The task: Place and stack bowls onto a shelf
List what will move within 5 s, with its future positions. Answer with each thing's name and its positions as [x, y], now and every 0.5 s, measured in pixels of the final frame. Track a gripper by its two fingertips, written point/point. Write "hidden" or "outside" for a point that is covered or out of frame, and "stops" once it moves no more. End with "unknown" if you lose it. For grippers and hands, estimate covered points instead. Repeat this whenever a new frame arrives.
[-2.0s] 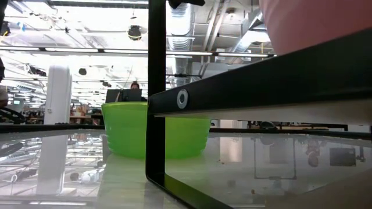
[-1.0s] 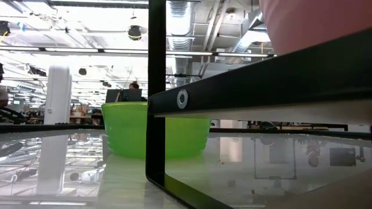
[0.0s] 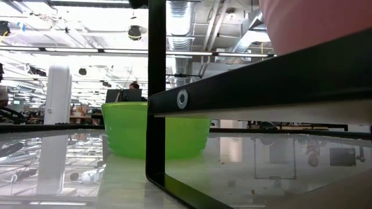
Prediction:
green plastic bowl: [156, 130] [156, 130] [156, 130] [156, 130] [156, 130] [156, 130] [153, 127] [131, 128] [115, 125] [153, 49] [189, 1]
robot's left gripper: [164, 10]/outside [151, 54]/[152, 37] [136, 85]/[139, 70] [138, 90]/[144, 74] [141, 84]/[148, 68] [134, 84]/[142, 64] [118, 122]/[127, 111] [112, 132]/[121, 126] [116, 130]/[116, 130] [156, 59]/[156, 59] [180, 20]/[180, 20]

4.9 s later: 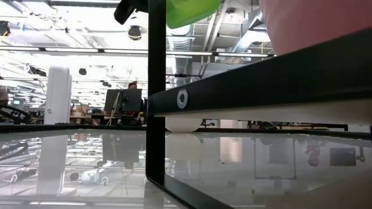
green plastic bowl: [188, 1] [194, 2] [199, 4] [202, 8] [204, 10] [213, 12] hidden hidden hidden hidden hidden
robot's left gripper: [178, 17]/[178, 17] [186, 23]/[186, 23] [193, 26]/[193, 26] [197, 33]/[197, 33] [199, 29]/[199, 29] [202, 21]/[204, 13] outside outside outside outside outside
robot's right gripper: outside outside outside outside [240, 2]/[235, 4] [243, 9]/[242, 9] outside outside outside outside outside

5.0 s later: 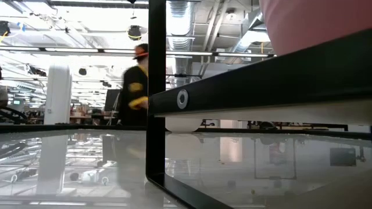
white bowl: [183, 119] [183, 119] [183, 119] [177, 109] [168, 92] hidden hidden hidden hidden hidden hidden
robot's left gripper: outside [164, 41]/[169, 36] [168, 96]/[168, 96] [165, 123]/[163, 125] [157, 116]/[157, 116] [137, 17]/[137, 17] outside outside outside outside outside

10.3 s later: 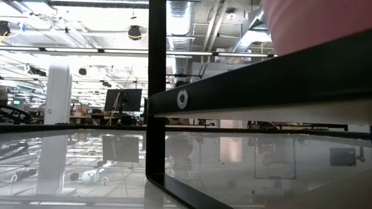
robot's left gripper: outside outside outside [92, 11]/outside [93, 11]/outside [96, 20]/[86, 1] [100, 40]/[92, 23] [101, 53]/[97, 38] [101, 61]/[99, 49] stops
robot's right gripper: outside outside outside outside [316, 3]/[312, 6] [291, 43]/[290, 46] [290, 58]/[288, 60] [283, 71]/[283, 72] [281, 85]/[280, 86] [288, 69]/[286, 71] [293, 24]/[291, 26]

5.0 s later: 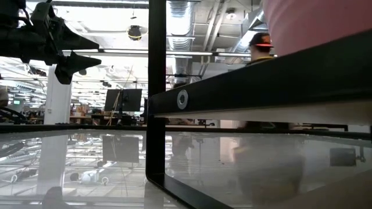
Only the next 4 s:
robot's right gripper: [293, 24]/[291, 26] [289, 42]/[288, 43] [283, 62]/[283, 63] [283, 72]/[282, 73] stops

